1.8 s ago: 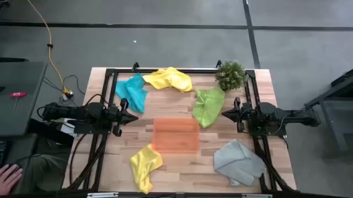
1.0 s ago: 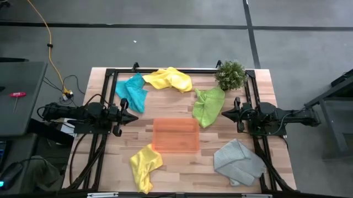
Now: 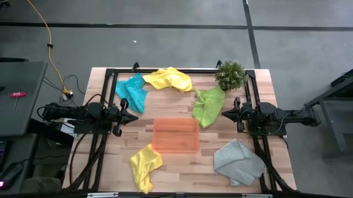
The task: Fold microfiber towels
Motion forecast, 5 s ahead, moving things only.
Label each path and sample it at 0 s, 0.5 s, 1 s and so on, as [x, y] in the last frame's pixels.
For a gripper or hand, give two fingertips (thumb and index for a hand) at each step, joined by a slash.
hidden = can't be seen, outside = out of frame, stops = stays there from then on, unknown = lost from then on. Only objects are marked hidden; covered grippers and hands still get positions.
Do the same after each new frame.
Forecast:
robot's left gripper: [138, 119]/[138, 119] [138, 119]/[138, 119] [138, 119]/[138, 119] [138, 119]/[138, 119] [138, 119]/[138, 119] [138, 119]/[138, 119] [138, 119]/[138, 119] [138, 119]/[138, 119] [138, 119]/[138, 119] [135, 112]/[135, 112] [146, 107]/[146, 107]
robot's right gripper: [221, 114]/[221, 114] [221, 114]/[221, 114] [221, 114]/[221, 114] [221, 114]/[221, 114] [221, 114]/[221, 114] [221, 114]/[221, 114] [221, 114]/[221, 114] [221, 114]/[221, 114] [221, 114]/[221, 114] [229, 97]/[229, 97] [210, 96]/[210, 96]

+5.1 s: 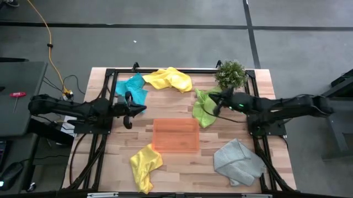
green microfiber towel: [208, 106] [208, 106] [208, 106] [208, 106] [202, 102] [194, 97] [192, 97] [191, 98] [185, 99] [178, 99] [173, 101]
robot's left gripper: [147, 109]/[147, 109] [149, 113]/[149, 113] [149, 113]/[149, 113] [149, 113]/[149, 113] [150, 109]/[150, 109] [161, 100]/[161, 100] [178, 98]/[179, 101] [183, 95]/[185, 101] [180, 93]/[180, 93] [167, 92]/[167, 92] [169, 95]/[169, 95]
robot's right gripper: [208, 95]/[208, 94] [205, 96]/[209, 93] [204, 98]/[209, 95] [205, 96]/[206, 95] [201, 86]/[201, 86] [194, 88]/[194, 88] [193, 87]/[193, 87] [193, 88]/[193, 88] [193, 88]/[193, 88] [194, 94]/[196, 89] [193, 99]/[195, 93]

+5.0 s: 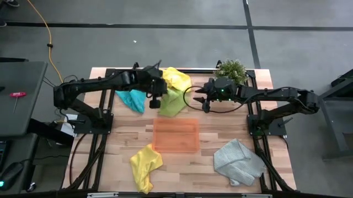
green microfiber towel: [173, 101] [173, 103] [175, 119] [175, 111] [175, 107] [173, 108] [170, 109] [170, 94] [170, 102] [170, 107] [170, 107]
robot's left gripper: [169, 95]/[169, 95] [166, 90]/[166, 90] [167, 130]/[167, 130] [165, 105]/[165, 105] [172, 86]/[172, 86] [169, 87]/[169, 87] [166, 94]/[166, 94] [167, 89]/[167, 89] [167, 97]/[167, 97] stops
robot's right gripper: [193, 99]/[195, 93] [189, 102]/[189, 95] [188, 103]/[188, 96] [189, 114]/[188, 108] [187, 111]/[187, 104] [188, 104]/[188, 97] [189, 106]/[188, 100] [187, 105]/[187, 98] [187, 109]/[186, 102] [185, 113]/[184, 106] [182, 115]/[180, 108]

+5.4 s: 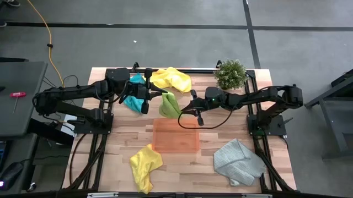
green microfiber towel: [170, 107] [175, 97] [181, 82] [184, 64] [183, 67] [183, 82] [184, 93] stops
hand on the left: outside outside outside [113, 193]/[111, 185] [117, 192]/[120, 183] outside outside outside outside outside outside
robot's left gripper: [167, 93]/[167, 93] [165, 77]/[165, 77] [160, 67]/[160, 67] [160, 43]/[160, 43] [160, 51]/[160, 51] [163, 81]/[163, 81] [163, 107]/[163, 107] [161, 113]/[161, 113] [162, 94]/[162, 94] [164, 88]/[164, 88] [163, 86]/[163, 86]
robot's right gripper: [181, 113]/[181, 112] [192, 91]/[192, 90] [201, 68]/[201, 68] [209, 49]/[209, 49] [205, 62]/[205, 62] [201, 88]/[201, 88] [203, 104]/[203, 104] [205, 112]/[205, 112] [205, 99]/[205, 99] [205, 91]/[205, 91] [208, 88]/[208, 88]

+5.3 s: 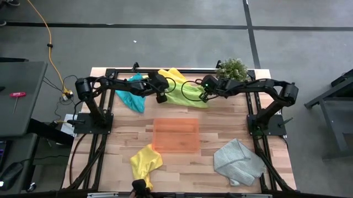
robot's left gripper: [164, 85]/[164, 85] [160, 76]/[162, 81] [160, 83]/[162, 89] [167, 83]/[169, 89] [167, 81]/[169, 87] [166, 85]/[168, 91] [166, 87]/[168, 93] [166, 87]/[168, 93] [165, 85]/[167, 91] [164, 84]/[166, 89] [159, 81]/[162, 85]
robot's right gripper: [206, 87]/[206, 87] [200, 88]/[203, 84] [200, 93]/[203, 88] [197, 92]/[199, 87] [199, 93]/[203, 88] [204, 97]/[206, 95] [203, 98]/[205, 97] [199, 92]/[199, 92] [195, 84]/[195, 84] [206, 87]/[206, 87] [200, 91]/[203, 89]

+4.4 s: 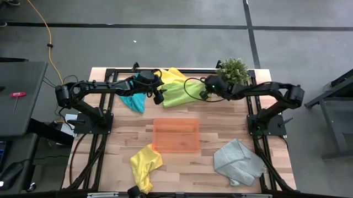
green microfiber towel: [184, 93] [185, 93] [184, 94] [176, 93] [175, 94] [177, 94] [185, 97] [190, 98] [189, 97] [191, 97] [194, 98]
yellow microfiber towel: [167, 81] [167, 81] [167, 81] [159, 82] [158, 82] [158, 83] [164, 84] [168, 84] [165, 83] [162, 81] [155, 83]
robot's left gripper: [164, 84]/[167, 90] [161, 81]/[164, 86] [160, 82]/[160, 82] [144, 85]/[144, 85] [149, 85]/[149, 85] [149, 86]/[149, 86] [142, 80]/[142, 80] [163, 88]/[163, 88] [159, 87]/[159, 87] [151, 82]/[151, 82] [143, 86]/[143, 86]
robot's right gripper: [205, 85]/[205, 85] [202, 91]/[203, 89] [195, 91]/[199, 86] [194, 92]/[198, 88] [191, 92]/[193, 91] [192, 95]/[192, 95] [206, 101]/[206, 101] [207, 100]/[207, 100] [212, 103]/[212, 103] [217, 107]/[217, 107] [218, 110]/[218, 110]

